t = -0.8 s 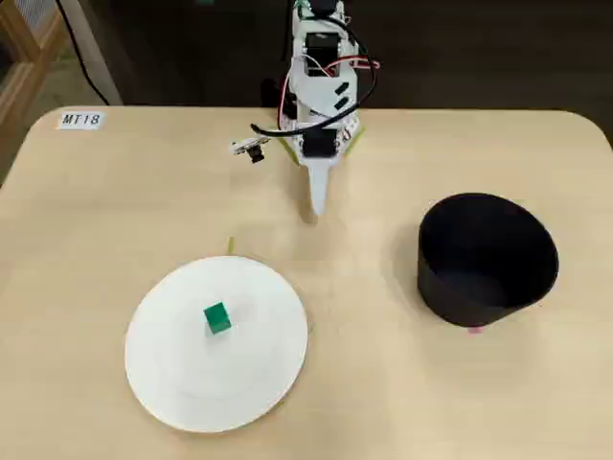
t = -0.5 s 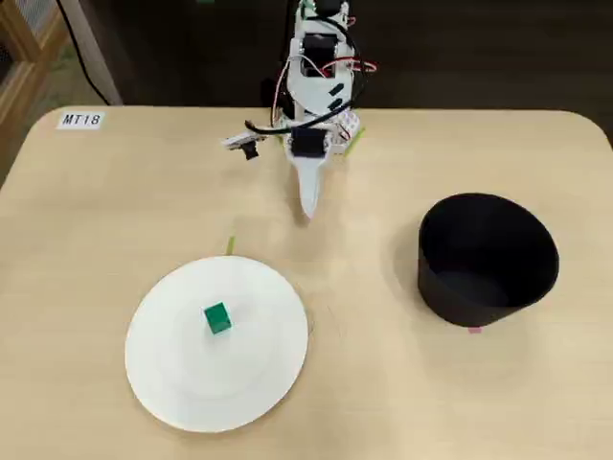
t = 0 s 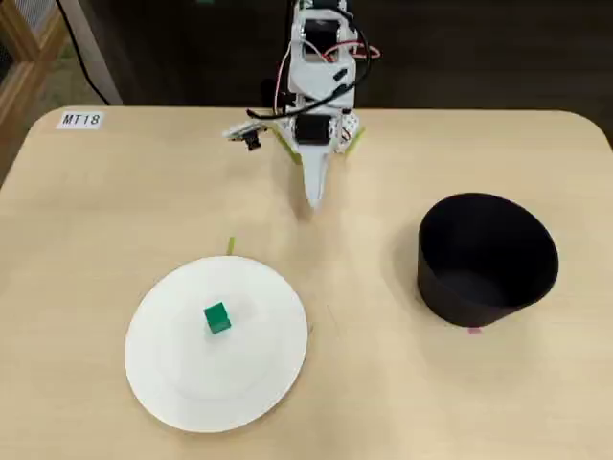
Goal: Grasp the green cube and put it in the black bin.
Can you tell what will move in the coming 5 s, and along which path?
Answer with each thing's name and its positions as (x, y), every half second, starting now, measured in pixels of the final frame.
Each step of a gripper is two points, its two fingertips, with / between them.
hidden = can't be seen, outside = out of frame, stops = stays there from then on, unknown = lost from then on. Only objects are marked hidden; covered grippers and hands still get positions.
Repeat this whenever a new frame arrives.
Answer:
green cube: (217, 318) (217, 318) (217, 318) (217, 318) (217, 318) (217, 318) (217, 319) (216, 320) (256, 292) (341, 254) (547, 199)
white robot gripper: (314, 208)/(314, 204) (306, 244)/(301, 238) (298, 281)/(289, 272) (265, 289)/(240, 281) (237, 293)/(202, 287) (235, 308)/(200, 301) (234, 317)/(203, 310) (230, 322)/(204, 314) (268, 305)/(250, 288) (354, 273)/(336, 251) (574, 204)/(533, 192)

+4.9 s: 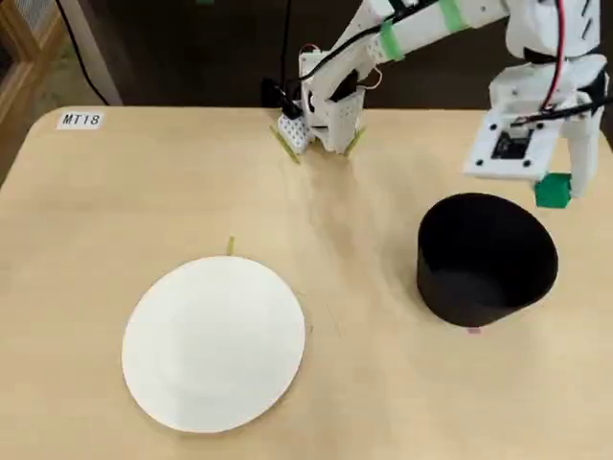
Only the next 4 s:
green cube: (553, 191) (522, 234) (492, 278) (484, 276) stops
white robot gripper: (577, 197)/(536, 186) (561, 228)/(520, 216) (546, 259)/(503, 245) (485, 223)/(476, 220) (373, 179)/(370, 174) (332, 221)/(331, 217) (325, 220)/(325, 216) stops

